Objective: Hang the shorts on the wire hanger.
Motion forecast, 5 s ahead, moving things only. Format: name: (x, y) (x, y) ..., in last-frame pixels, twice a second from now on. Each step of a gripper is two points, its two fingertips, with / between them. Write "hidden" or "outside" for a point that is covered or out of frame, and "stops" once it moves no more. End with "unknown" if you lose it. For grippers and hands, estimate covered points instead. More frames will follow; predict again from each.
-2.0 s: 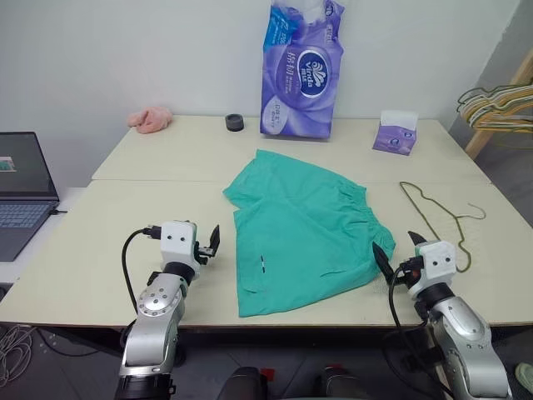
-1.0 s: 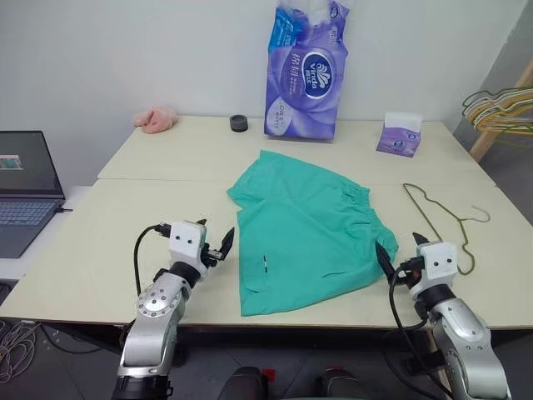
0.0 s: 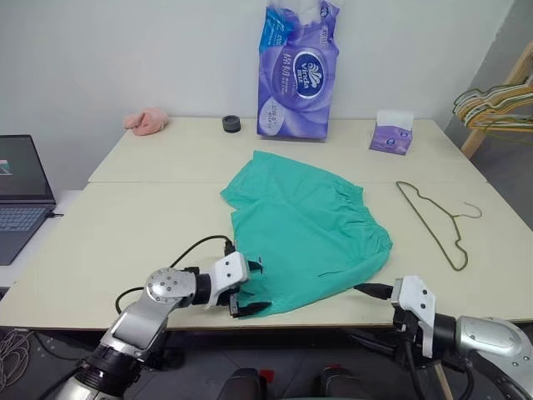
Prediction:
teal shorts: (299, 235) (297, 234) (293, 231) (287, 229) (286, 248) (285, 267) (288, 273) stops
olive green wire hanger: (441, 222) (437, 221) (435, 220) (431, 218) (431, 218) (430, 218) (431, 219) (432, 219) (429, 217) stops
left gripper: (263, 267)/(272, 303) (277, 265)/(283, 292) (274, 276)/(277, 281) (256, 271)/(259, 277) (250, 301)/(253, 309) (244, 332)/(247, 342) (255, 316)/(259, 337) (268, 285)/(274, 321) (287, 225)/(302, 259) (297, 231)/(310, 267) (297, 233)/(309, 269)
right gripper: (345, 333)/(353, 287) (338, 320)/(355, 280) (353, 296)/(365, 258) (353, 279)/(355, 246) (361, 293)/(361, 274) (369, 307)/(366, 301) (376, 293)/(379, 275) (383, 270)/(391, 236) (426, 218)/(450, 205) (428, 239)/(454, 227) (426, 248)/(454, 241)

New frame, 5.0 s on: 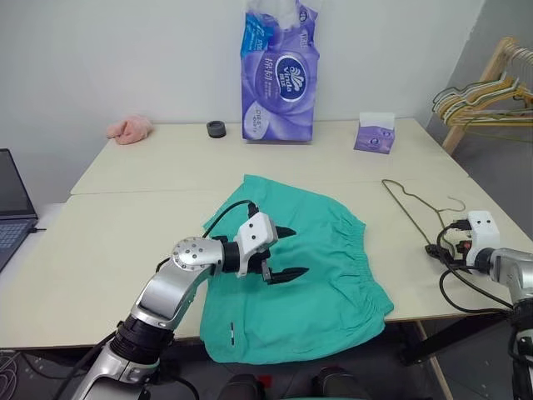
olive green wire hanger: (426, 218) (426, 217) (424, 219) (390, 211) (356, 203) (325, 202) (301, 215) (293, 217) (294, 219) (296, 217) (300, 223)
left gripper: (297, 233)/(309, 269) (297, 233)/(311, 268) (301, 234)/(313, 271) (276, 215)/(291, 243) (252, 196)/(269, 214) (241, 200)/(257, 215) (252, 223)/(264, 241) (258, 247)/(266, 263) (261, 257)/(267, 263) (263, 252)/(269, 258) (264, 248)/(268, 254)
right gripper: (426, 248)/(454, 241) (438, 244)/(454, 242) (435, 248)/(442, 245) (416, 235)/(421, 230) (397, 221)/(400, 215) (377, 210)/(378, 204) (355, 214)/(355, 208) (348, 212)/(348, 206) (348, 214)/(349, 202) (342, 237)/(350, 202) (348, 253)/(355, 227)

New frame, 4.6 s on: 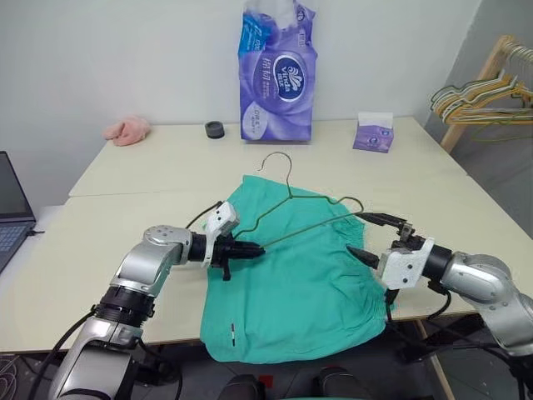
teal shorts: (289, 275) (289, 275) (290, 276) (289, 275) (289, 275) (288, 275) (288, 275) (285, 276) (283, 276) (281, 275) (278, 275)
olive green wire hanger: (294, 213) (302, 226) (310, 238) (316, 249) (355, 251) (393, 252) (422, 254) (414, 260) (402, 258) (387, 249) (360, 236)
left gripper: (261, 246)/(266, 252) (265, 248)/(269, 254) (268, 251)/(272, 256) (272, 253)/(273, 259) (269, 244)/(272, 254) (267, 235)/(271, 250) (266, 226)/(271, 244) (270, 216)/(275, 237) (269, 208)/(273, 231) (265, 202)/(270, 224) (264, 196)/(270, 216)
right gripper: (346, 246)/(354, 214) (348, 254)/(356, 231) (350, 263)/(358, 247) (352, 271)/(356, 266) (380, 285)/(384, 280) (408, 299)/(413, 294) (430, 312)/(435, 307) (424, 320)/(429, 315) (418, 318)/(422, 314) (408, 306)/(412, 302) (372, 286)/(376, 282)

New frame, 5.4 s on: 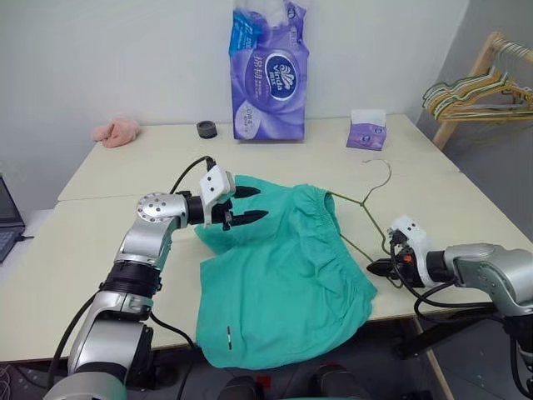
teal shorts: (279, 273) (272, 274) (271, 280) (270, 283) (269, 284) (270, 284) (268, 283) (267, 284) (300, 279) (305, 278) (306, 277)
olive green wire hanger: (355, 225) (330, 217) (317, 226) (308, 233) (306, 237) (307, 237) (304, 228) (300, 218) (301, 215) (300, 222) (300, 230)
left gripper: (261, 192)/(269, 212) (261, 154)/(272, 188) (270, 190)/(269, 227) (272, 214)/(268, 250) (263, 226)/(269, 242) (262, 230)/(268, 243) (260, 223)/(268, 236) (256, 216)/(263, 228) (256, 215)/(263, 226) (250, 218)/(256, 229) (244, 220)/(249, 231)
right gripper: (366, 268)/(371, 264) (349, 257)/(353, 252) (346, 261)/(349, 256) (344, 263)/(348, 258) (356, 268)/(359, 257) (386, 288)/(394, 261) (335, 294)/(360, 283) (343, 288)/(350, 286) (380, 255)/(385, 252) (382, 253)/(388, 249) (385, 254)/(391, 248)

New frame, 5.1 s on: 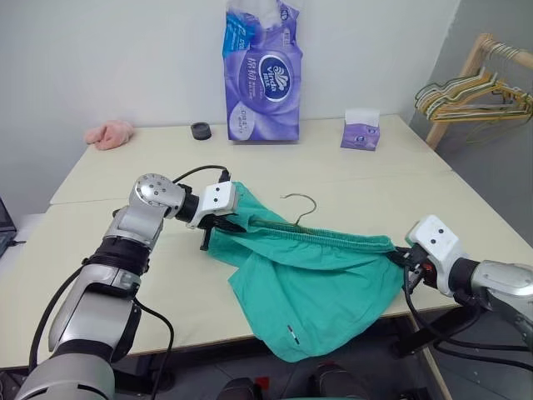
teal shorts: (306, 277) (308, 276) (311, 276) (309, 276) (307, 276) (310, 277) (327, 280) (356, 278) (415, 260) (512, 233) (522, 245)
olive green wire hanger: (300, 232) (312, 237) (312, 242) (312, 241) (312, 240) (316, 240) (346, 239) (404, 234) (446, 227) hidden hidden
left gripper: (242, 221)/(247, 232) (261, 224)/(265, 230) (266, 227)/(270, 233) (264, 224)/(268, 233) (261, 219)/(265, 232) (260, 217)/(269, 234) (265, 206)/(272, 225) (299, 202)/(304, 221) (374, 200)/(380, 225) (452, 179)/(461, 211) (484, 163)/(493, 197)
right gripper: (386, 254)/(391, 248) (364, 246)/(370, 236) (354, 260)/(364, 233) (358, 271)/(366, 251) (348, 269)/(355, 256) (349, 268)/(355, 263) (378, 274)/(382, 270) (410, 279)/(416, 276) (426, 277)/(432, 275) outside outside

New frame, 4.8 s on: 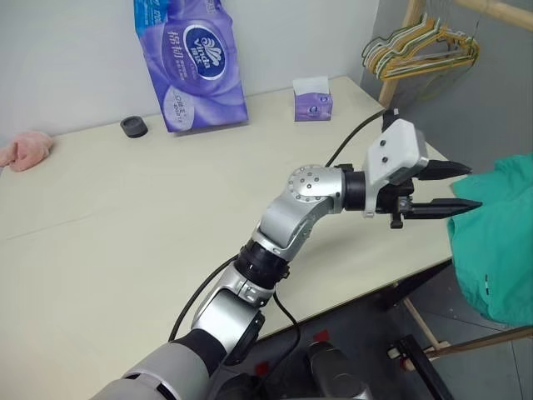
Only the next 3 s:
teal shorts: (525, 242) (518, 251) (513, 253) (512, 253) (513, 255) (515, 249) (520, 267)
left gripper: (472, 170)/(483, 203) (501, 152)/(508, 187) (518, 137)/(526, 173) (522, 129)/(530, 164) (520, 131)/(527, 166) (406, 147)/(418, 169) (257, 164)/(277, 173)

